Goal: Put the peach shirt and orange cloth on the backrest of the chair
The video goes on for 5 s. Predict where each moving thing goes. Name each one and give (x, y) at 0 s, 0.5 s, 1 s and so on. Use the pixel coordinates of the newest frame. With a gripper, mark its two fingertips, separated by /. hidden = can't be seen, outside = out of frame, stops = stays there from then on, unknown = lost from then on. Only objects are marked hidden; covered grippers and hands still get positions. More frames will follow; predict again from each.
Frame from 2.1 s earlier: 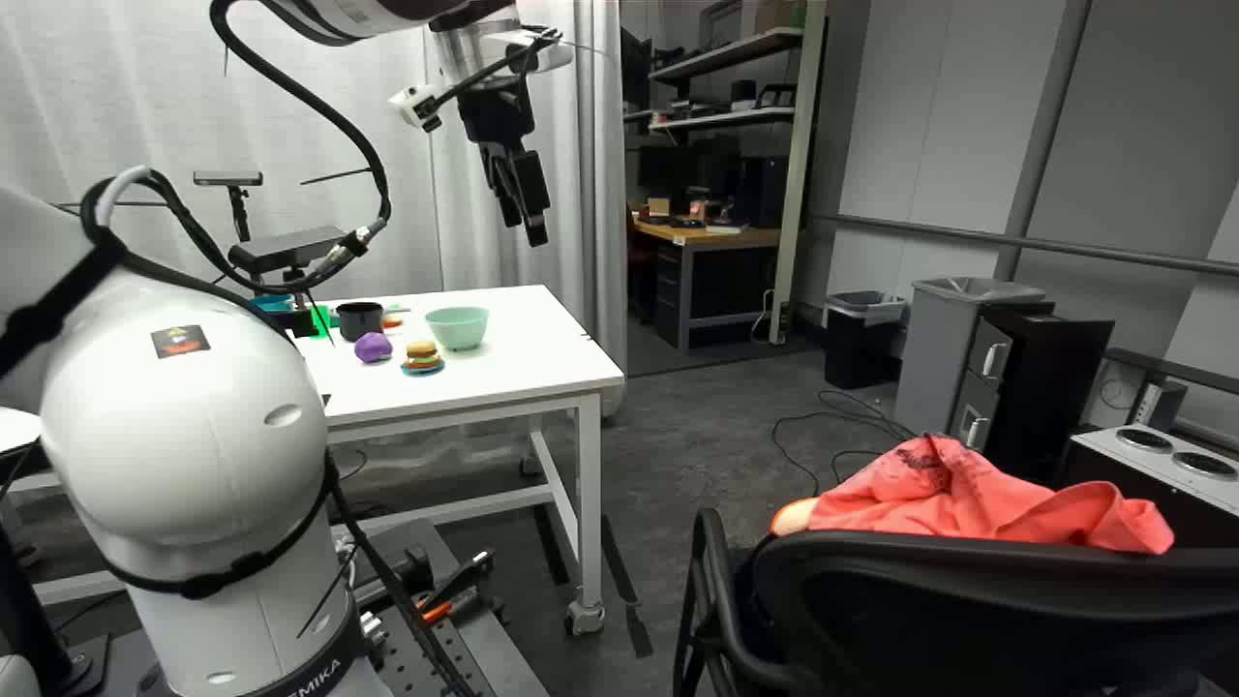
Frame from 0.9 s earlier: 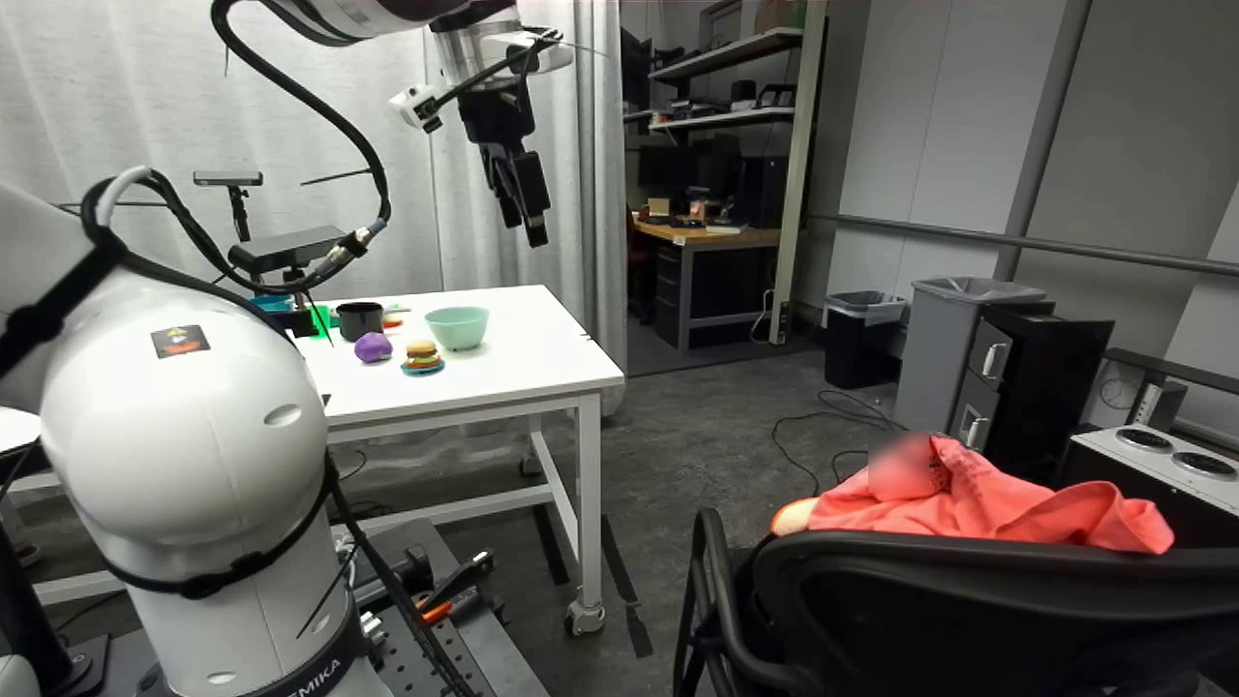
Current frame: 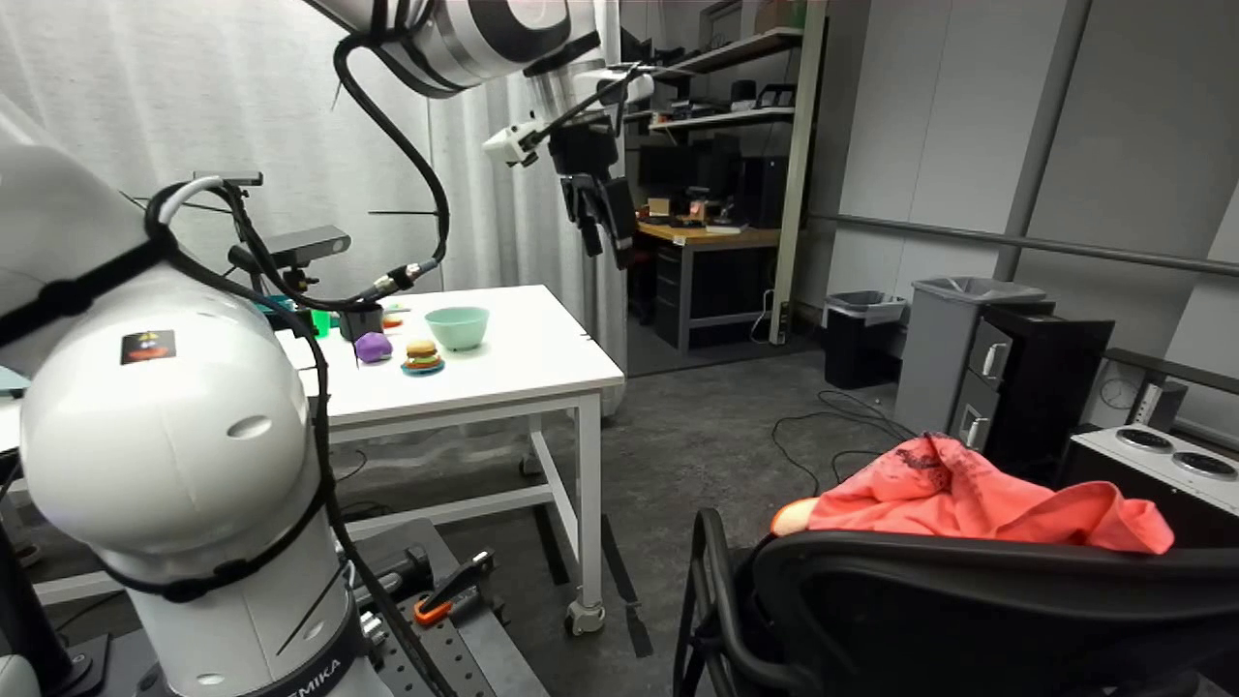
peach shirt: (983, 505) (983, 505) (983, 505) (983, 505) (983, 505) (983, 505) (983, 505) (983, 505) (983, 505) (965, 460) (946, 414)
orange cloth: (848, 525) (848, 525) (848, 525) (848, 525) (848, 525) (848, 525) (848, 525) (848, 525) (848, 525) (860, 516) (872, 508)
gripper: (628, 264)/(599, 253) (707, 263)/(673, 256) (782, 283)/(745, 274) (844, 323)/(803, 308) (903, 373)/(856, 355) (947, 425)/(894, 404) (967, 464)/(909, 442) (979, 457)/(927, 444) (976, 454)/(960, 450) (965, 389)/(964, 389) (935, 237)/(935, 237)

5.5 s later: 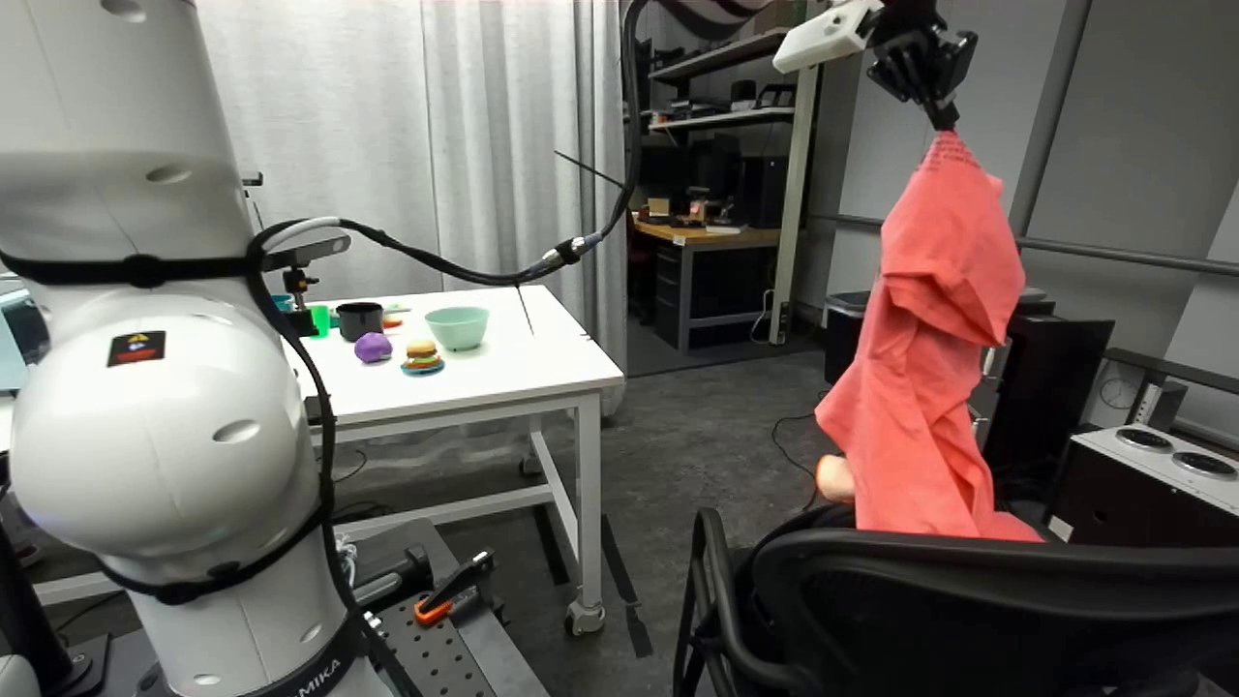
peach shirt: (929, 372) (980, 302) (1061, 236) (1110, 257) (1148, 339) (1181, 454) (1198, 466) (1202, 389) (1153, 314) (1128, 336) (1160, 405)
orange cloth: (883, 500) (900, 502) (953, 517) (957, 518) (958, 519) (958, 519) (958, 519) (958, 519) (958, 519) (962, 519) (969, 519)
gripper: (952, 120)/(951, 120) (1022, 29)/(1022, 29) outside outside outside outside outside outside (1237, 41)/(1237, 42) (1206, 77)/(1205, 77) outside

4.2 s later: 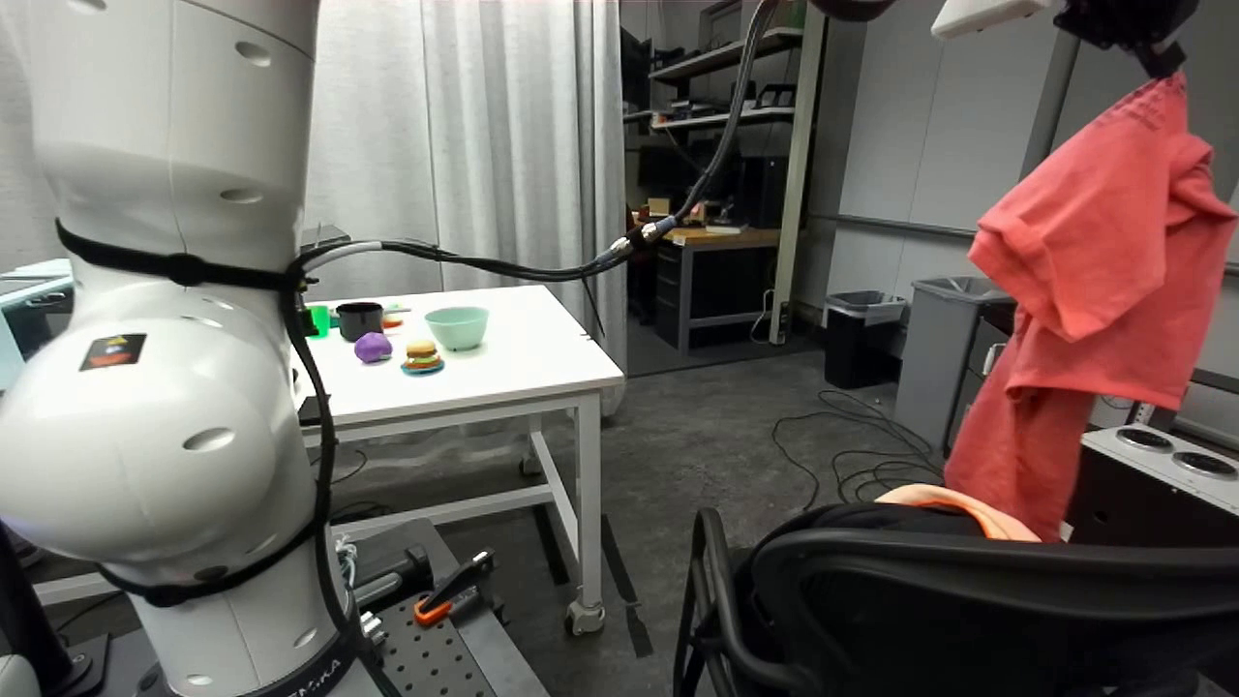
peach shirt: (1090, 316) (1153, 350) (1162, 445) (1167, 544) (1171, 584) stops
orange cloth: (958, 519) (964, 519) (973, 520) (983, 520) stops
gripper: (1176, 65)/(1175, 65) outside outside outside outside outside (1193, 250)/(1097, 246) (1126, 361)/(1042, 346) (1049, 419)/(978, 400) (1025, 472)/(955, 451) (1018, 507)/(945, 488)

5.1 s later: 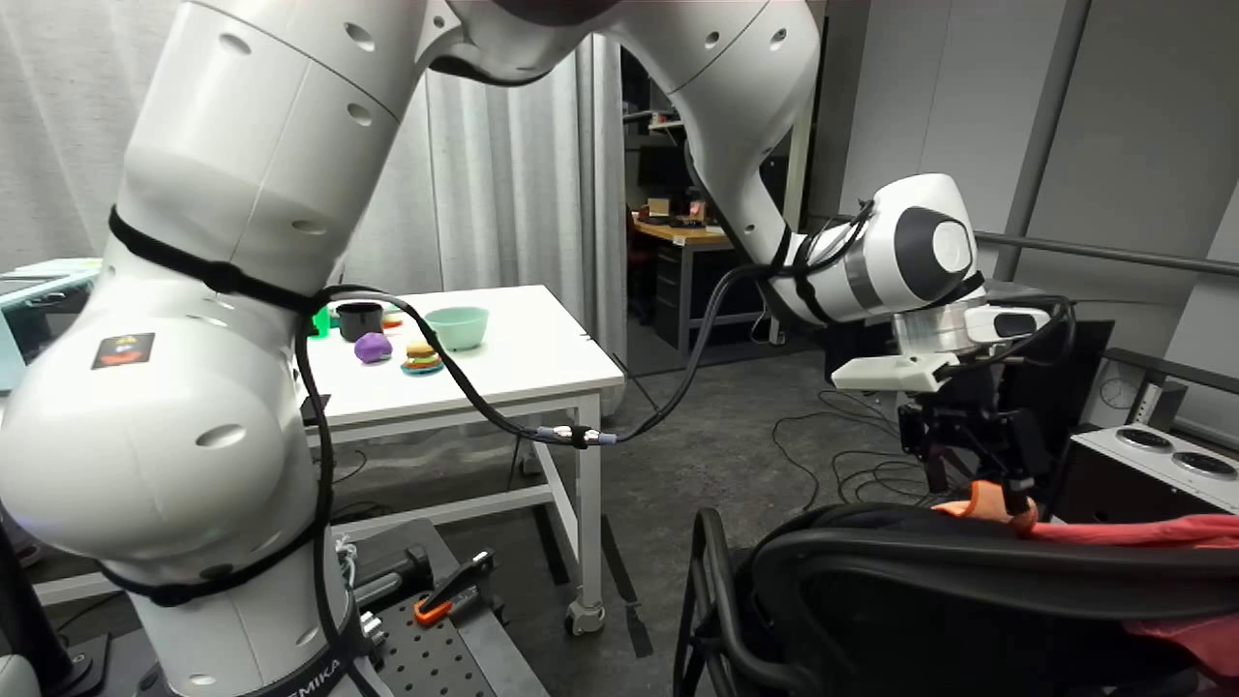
orange cloth: (987, 521) (987, 521) (987, 521) (987, 519) (974, 506) (955, 447) (973, 380) (1032, 350) (1099, 376) (1120, 423) (1138, 464)
gripper: (1015, 509)/(943, 491) (1017, 503)/(944, 490) (1036, 500)/(969, 493) (1025, 508)/(1001, 505) (1005, 472)/(1003, 472) (994, 362)/(993, 362) (993, 235)/(992, 235) (1070, 193)/(1069, 193) (1144, 188)/(1142, 189) (1204, 263)/(1202, 263) outside

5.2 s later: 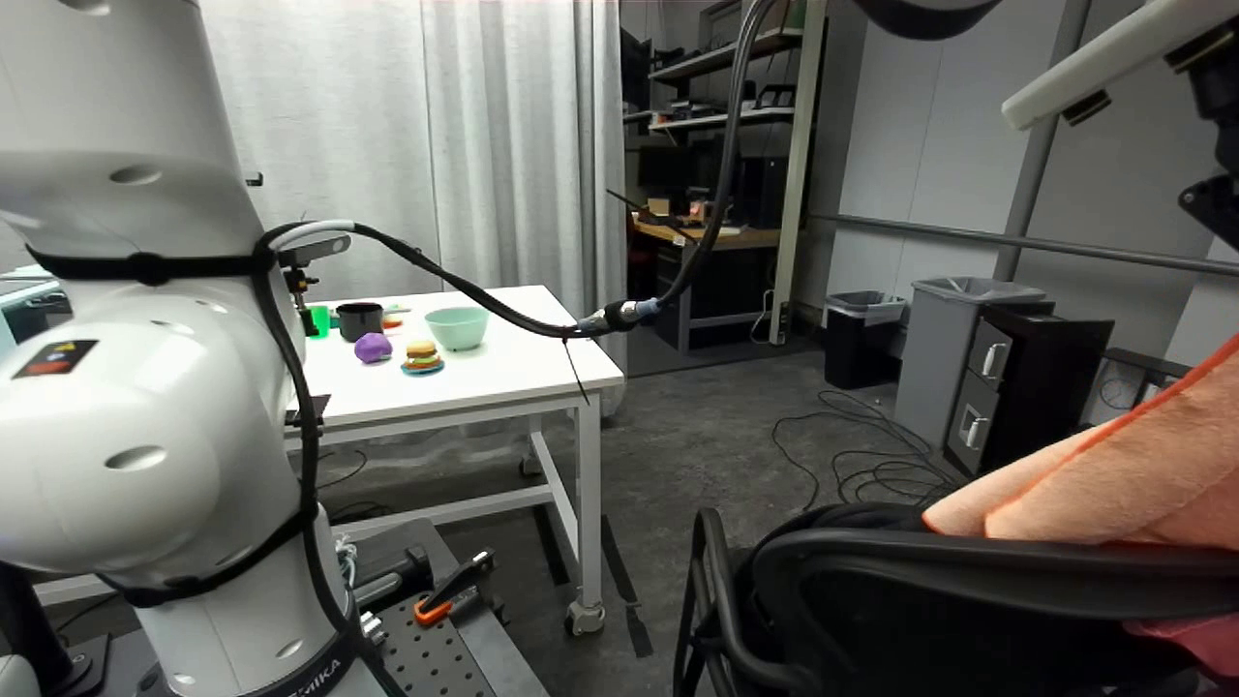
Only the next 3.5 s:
orange cloth: (1146, 480) (1106, 584) (1100, 596) stops
gripper: outside outside outside outside/(1226, 233) outside/(1165, 112) outside/(1165, 87) outside/(1139, 101) outside/(1139, 99)

